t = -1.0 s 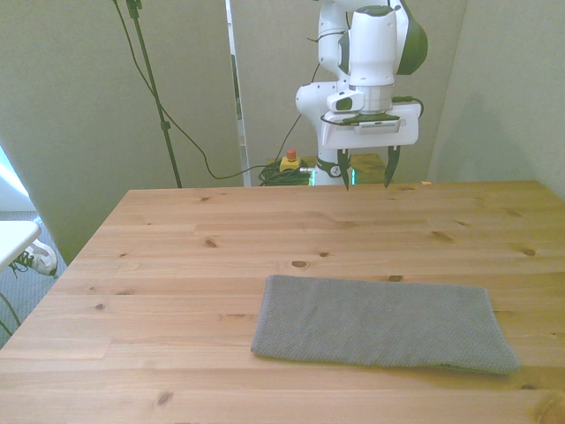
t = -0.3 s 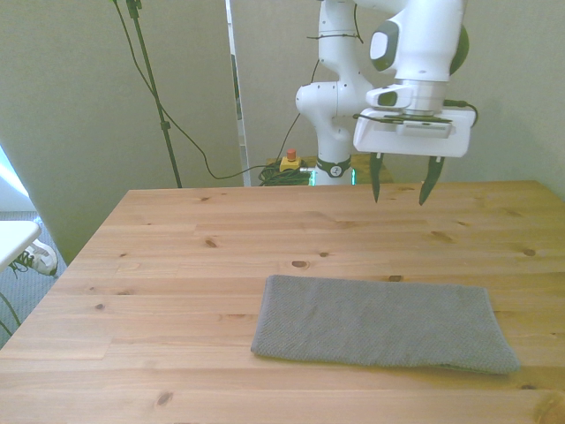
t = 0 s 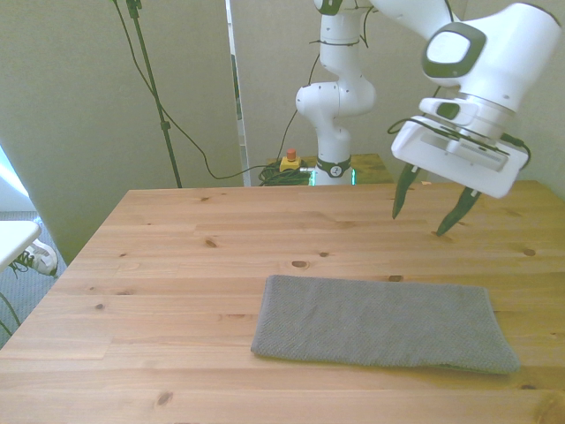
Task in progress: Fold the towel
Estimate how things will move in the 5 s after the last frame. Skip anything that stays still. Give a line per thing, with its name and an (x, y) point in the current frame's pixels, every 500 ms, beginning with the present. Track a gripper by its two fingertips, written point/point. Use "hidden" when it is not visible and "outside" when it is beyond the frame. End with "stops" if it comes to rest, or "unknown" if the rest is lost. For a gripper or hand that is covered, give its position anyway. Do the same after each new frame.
gray towel: (381, 323) (381, 323) (381, 323) (381, 323) (381, 323) (381, 323) (381, 324) (381, 324) (385, 319) (356, 310) (325, 306)
gripper: (397, 215)/(438, 232) (439, 252)/(477, 277) (480, 292)/(518, 318) (475, 294)/(509, 322) (453, 294)/(485, 322) (446, 298)/(478, 326) (451, 305)/(483, 331) (463, 317)/(477, 328) (474, 295)/(478, 298) (411, 251)/(411, 251) (328, 225)/(328, 225)

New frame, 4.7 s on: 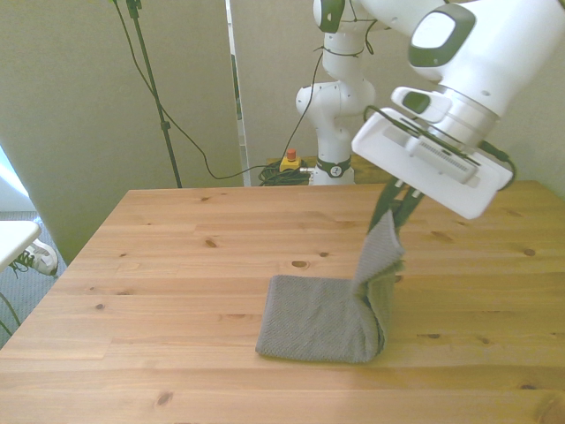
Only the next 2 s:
gray towel: (336, 306) (318, 306) (303, 307) (305, 314) (302, 314)
gripper: (371, 233)/(372, 233) (308, 234)/(308, 234) (282, 265)/(282, 265) (278, 284)/(278, 284) (262, 280)/(267, 281)

